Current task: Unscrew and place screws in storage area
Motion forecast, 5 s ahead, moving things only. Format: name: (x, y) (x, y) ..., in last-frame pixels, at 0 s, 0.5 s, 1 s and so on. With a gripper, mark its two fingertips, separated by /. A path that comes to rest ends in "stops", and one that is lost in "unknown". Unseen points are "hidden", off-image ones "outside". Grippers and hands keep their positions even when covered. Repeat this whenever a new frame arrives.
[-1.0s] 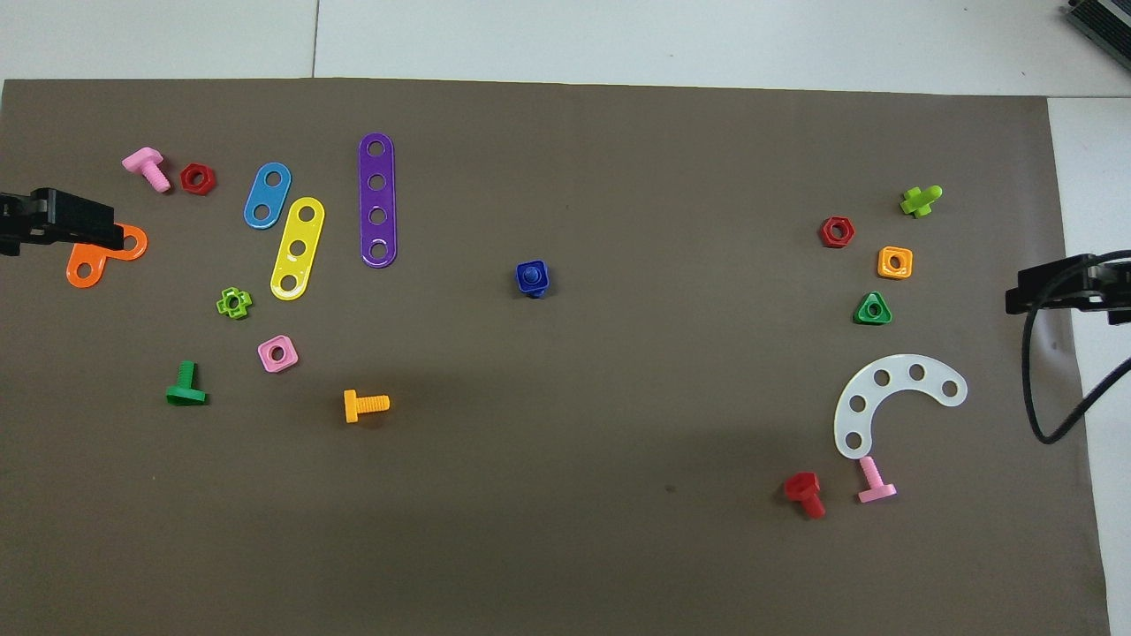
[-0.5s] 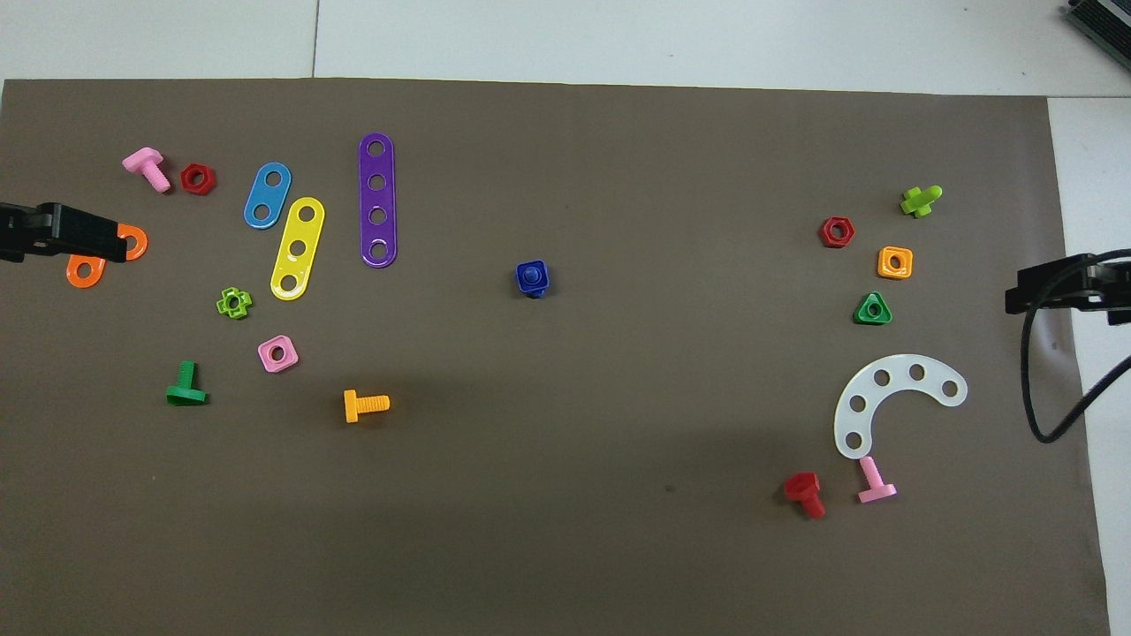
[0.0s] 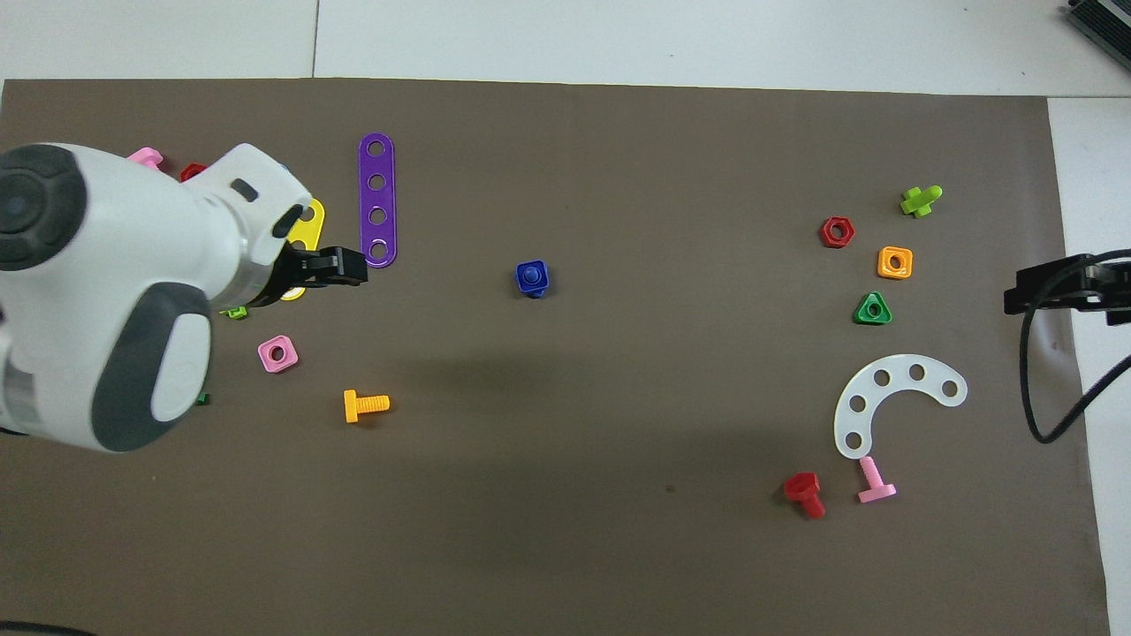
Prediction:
blue square nut: (532, 276) (532, 276) (532, 276) (532, 276) (531, 276) (527, 275) (520, 272) (464, 260) (377, 310) (373, 320) (373, 320)
robot's left gripper: (350, 277)/(273, 284) (491, 253)/(429, 269) (540, 242)/(489, 257) (549, 260)/(504, 269) (548, 267)/(505, 272) (538, 266)/(508, 270) (530, 265)/(500, 270) (473, 245)/(442, 252) (395, 300)/(364, 301) (395, 305)/(334, 304) (281, 290)/(208, 289)
robot's right gripper: (1107, 314)/(1011, 304) (1101, 316)/(1005, 307) (1101, 316)/(1005, 307) (1099, 318)/(1003, 309) (1098, 320)/(1002, 311) (1096, 323)/(1002, 313) (1096, 327)/(1002, 318) (1082, 315)/(987, 307) (856, 293)/(768, 287) (628, 263)/(557, 256) (557, 264)/(494, 261)

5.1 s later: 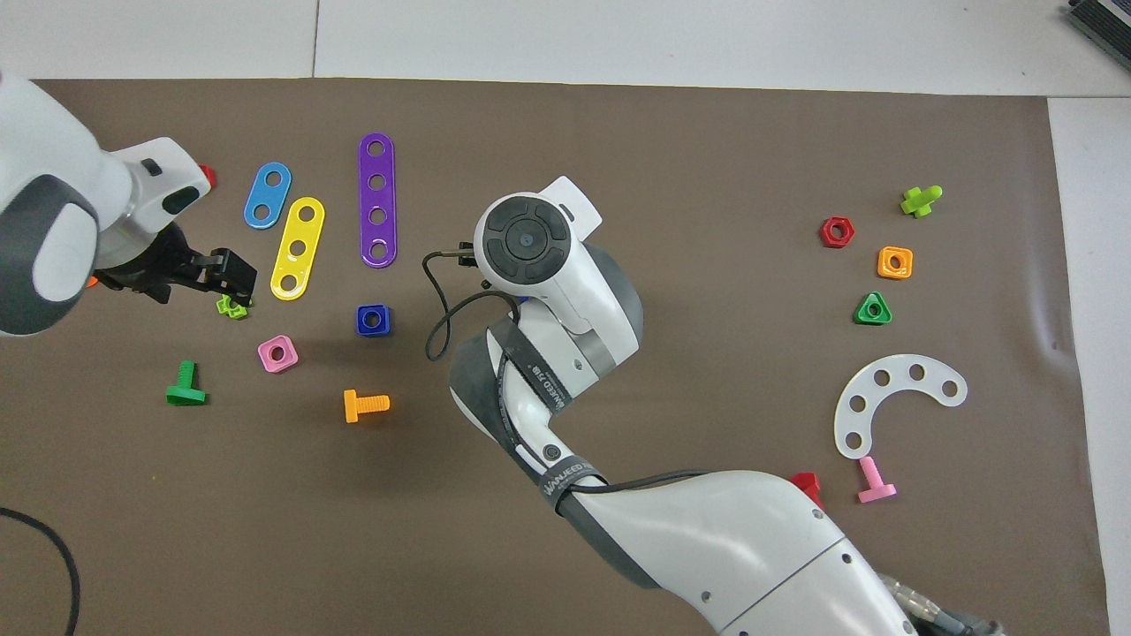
blue triangular-head screw: (520, 284) hidden hidden (659, 219) (744, 259) (812, 300) (806, 316) stops
robot's left gripper: (250, 298)/(174, 296) (165, 340)/(77, 338) (135, 344)/(38, 342) (102, 307)/outside (97, 294)/outside (106, 295)/(1, 291) (107, 296)/(3, 293) (111, 289)/(7, 286) (115, 254)/(14, 251) (117, 262)/(18, 260) (117, 265)/(17, 262)
robot's right gripper: (553, 264)/(492, 261) (543, 274)/(504, 273) (524, 280)/(512, 280) (607, 226)/(594, 225) (810, 250)/(796, 250) (823, 297)/(810, 298) (837, 302)/(805, 303) (949, 248)/(873, 243) (1115, 301)/(1017, 290) (1117, 320)/(1018, 317) (1118, 320)/(1019, 316)

